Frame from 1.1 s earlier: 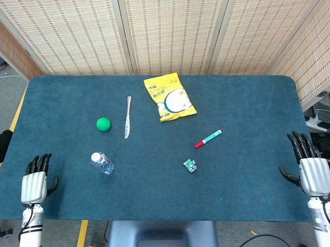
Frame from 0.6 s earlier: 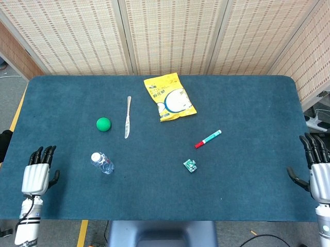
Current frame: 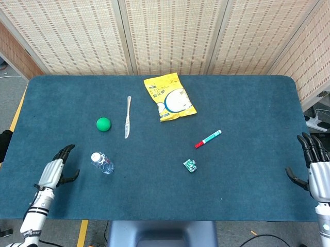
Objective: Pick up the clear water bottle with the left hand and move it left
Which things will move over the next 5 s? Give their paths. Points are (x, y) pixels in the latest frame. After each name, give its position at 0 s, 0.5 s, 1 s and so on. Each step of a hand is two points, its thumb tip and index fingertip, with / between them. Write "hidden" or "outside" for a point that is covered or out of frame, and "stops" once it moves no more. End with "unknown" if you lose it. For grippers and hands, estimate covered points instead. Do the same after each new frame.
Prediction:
clear water bottle: (103, 164) (104, 163) (105, 163) (106, 163) (108, 164) (106, 163) (96, 160) (76, 146) (80, 145) (76, 143) (79, 144)
left robot hand: (79, 170)/(74, 145) (91, 167)/(87, 143) (100, 167)/(96, 144) (105, 170)/(103, 146) (110, 174)/(111, 149) (110, 164)/(112, 147) (103, 158)/(104, 148) (85, 149)/(84, 135) (79, 141)/(84, 135) (80, 143)/(82, 133) (85, 143)/(86, 135)

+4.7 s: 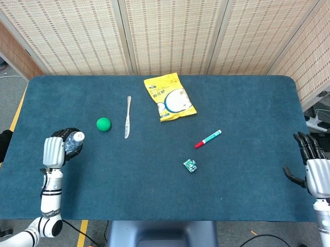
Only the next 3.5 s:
clear water bottle: (73, 143) (83, 145) (70, 138) (69, 137) (71, 140) (79, 147) (85, 149) (88, 149)
left robot hand: (81, 146)/(81, 132) (87, 141)/(89, 136) (73, 134)/(75, 128) (71, 133)/(73, 127) (73, 135)/(75, 130) (82, 142)/(81, 135) (89, 147)/(81, 132) (92, 147)/(81, 125)
right robot hand: (284, 168)/(294, 135) (283, 168)/(291, 135) (282, 168)/(290, 135) (281, 168)/(289, 135) stops

